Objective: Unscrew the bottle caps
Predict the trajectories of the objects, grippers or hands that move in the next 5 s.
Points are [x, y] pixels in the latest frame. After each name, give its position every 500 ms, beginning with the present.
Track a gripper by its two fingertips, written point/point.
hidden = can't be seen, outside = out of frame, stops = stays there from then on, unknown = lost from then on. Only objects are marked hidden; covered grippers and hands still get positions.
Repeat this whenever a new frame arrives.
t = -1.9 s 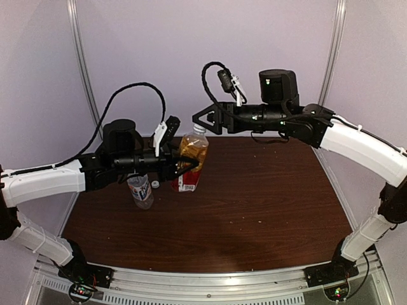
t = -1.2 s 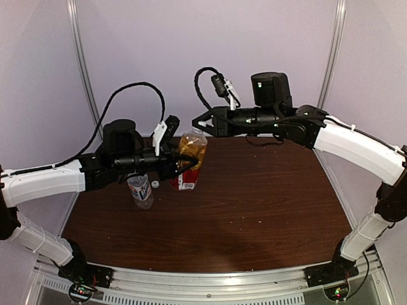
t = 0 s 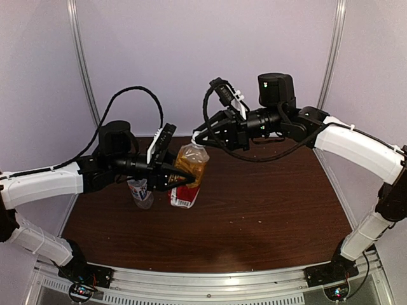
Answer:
amber tea bottle with red label: [188, 174] [190, 168] [191, 162] [189, 161] [188, 161] [188, 161] [188, 173] [189, 176] [190, 169] [191, 164] [190, 162]
white bottle cap: [198, 137] [200, 132] [202, 128] [199, 128] [199, 127] [198, 127] [199, 135] [200, 137] [201, 131] [201, 129] [199, 128]
robot's left gripper: [195, 170]/[194, 179] [197, 167]/[196, 177] [194, 158]/[198, 166] [191, 156]/[196, 164] [190, 157]/[196, 164] [190, 156]/[195, 163] [195, 167]/[194, 177] [196, 172]/[193, 181] [197, 166]/[196, 175] [194, 157]/[197, 165] [192, 157]/[197, 165]
robot's right gripper: [196, 140]/[194, 135] [197, 137]/[199, 127] [201, 114]/[215, 112] [193, 121]/[205, 122] [193, 124]/[202, 124] [193, 125]/[199, 124] [197, 135]/[197, 130] [198, 140]/[196, 131] [206, 131]/[209, 120] [202, 105]/[218, 105] [192, 120]/[204, 121]

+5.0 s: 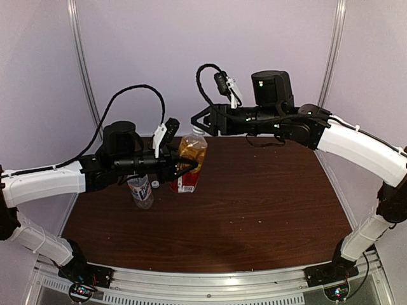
amber tea bottle with red label: [189, 162] [189, 162] [189, 161] [190, 168] [190, 173] [191, 171] [191, 164] [190, 163] [188, 162] [188, 168] [188, 178]
white bottle cap: [199, 128] [199, 127] [198, 127] [199, 131] [200, 134] [201, 132] [201, 128] [200, 128] [199, 127] [198, 132] [200, 139]
robot's left gripper: [192, 157]/[197, 164] [191, 156]/[196, 164] [191, 156]/[196, 164] [193, 159]/[196, 167] [197, 171]/[194, 180] [198, 166]/[197, 175] [195, 159]/[198, 167] [192, 159]/[197, 166] [191, 157]/[196, 165] [192, 160]/[195, 168] [195, 175]/[192, 184]
robot's right gripper: [192, 121]/[204, 121] [192, 122]/[202, 122] [192, 124]/[200, 125] [194, 128]/[198, 126] [197, 138]/[195, 132] [198, 134]/[201, 123] [201, 108]/[217, 108] [192, 124]/[205, 125] [194, 125]/[199, 125] [194, 129]/[197, 126] [198, 143]/[196, 137]

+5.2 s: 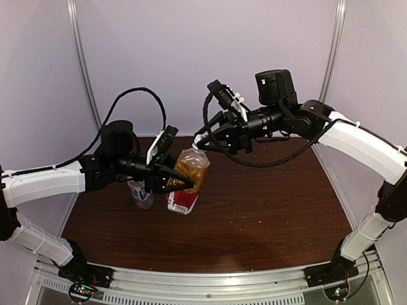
amber tea bottle with red label: [188, 179] [191, 173] [192, 167] [190, 163] [189, 163] [188, 167] [189, 179] [188, 182] [189, 178] [190, 168] [190, 164]
white bottle cap: [200, 140] [203, 136] [203, 131] [200, 129] [200, 129] [200, 132] [202, 141] [202, 144] [202, 140] [202, 133] [201, 130]
robot's left gripper: [196, 175]/[192, 184] [198, 173]/[196, 182] [195, 162]/[198, 170] [192, 158]/[196, 166] [191, 158]/[196, 166] [192, 159]/[196, 168] [197, 177]/[192, 186] [197, 179]/[191, 188] [197, 171]/[195, 181] [196, 162]/[197, 171] [193, 159]/[196, 168]
robot's right gripper: [198, 146]/[196, 138] [201, 149]/[200, 134] [198, 127]/[208, 121] [194, 125]/[207, 125] [195, 129]/[201, 129] [197, 131]/[201, 129] [203, 147]/[200, 140] [205, 150]/[201, 140] [210, 148]/[208, 133] [196, 112]/[208, 108] [191, 125]/[201, 123]

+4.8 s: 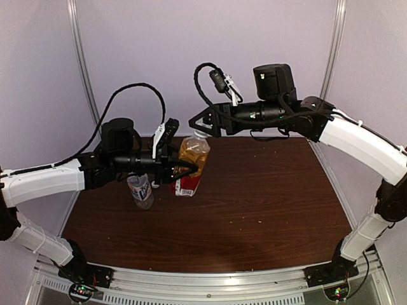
amber tea bottle with red label: [191, 165] [189, 164] [188, 163] [186, 164] [183, 169] [180, 173] [164, 151] [157, 151] [156, 157] [157, 159] [164, 163]
white bottle cap: [202, 130] [200, 129] [199, 128] [201, 129] [208, 132] [215, 135] [219, 154] [210, 176] [204, 183] stops
robot's left gripper: [195, 159]/[197, 169] [192, 158]/[195, 167] [191, 157]/[194, 165] [192, 162]/[194, 171] [193, 179]/[187, 188] [188, 170]/[183, 180] [164, 143]/[170, 152] [157, 147]/[164, 154] [156, 152]/[163, 160] [157, 152]/[163, 160] [163, 157]/[169, 165]
robot's right gripper: [190, 123]/[203, 120] [191, 124]/[200, 123] [193, 125]/[199, 124] [195, 131]/[198, 127] [204, 146]/[200, 139] [214, 138]/[214, 132] [218, 158]/[221, 155] [204, 181]/[208, 179] [200, 182]/[204, 179] [201, 182]/[212, 175] [208, 150]/[219, 139]

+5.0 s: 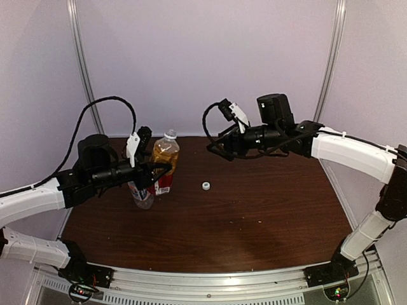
amber tea bottle with red label: [165, 163] [175, 174] [178, 176] [180, 176] [189, 175] [191, 184] stops
robot's left gripper: [164, 158]/[170, 166] [178, 169]/[182, 178] [180, 170]/[184, 180] [178, 167]/[185, 182] [152, 144]/[169, 161] [136, 140]/[156, 154] [135, 141]/[155, 154] [129, 143]/[150, 156] [114, 139]/[139, 150] [97, 130]/[122, 138] [93, 134]/[117, 141]
robot's right gripper: [207, 149]/[219, 138] [188, 140]/[196, 127] [184, 151]/[187, 145] [184, 151]/[187, 147] [191, 153]/[196, 149] [186, 169]/[192, 164] [183, 173]/[192, 164] [182, 173]/[201, 156] [222, 145]/[244, 134] [250, 128]/[273, 121] [261, 134]/[285, 127]

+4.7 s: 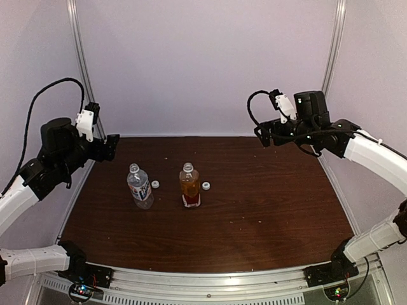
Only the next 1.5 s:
robot's left gripper: [94, 130]/[119, 137] [92, 137]/[116, 146] [99, 139]/[123, 149] [100, 139]/[123, 149]
robot's right gripper: [255, 131]/[279, 124] [265, 132]/[289, 126] stops

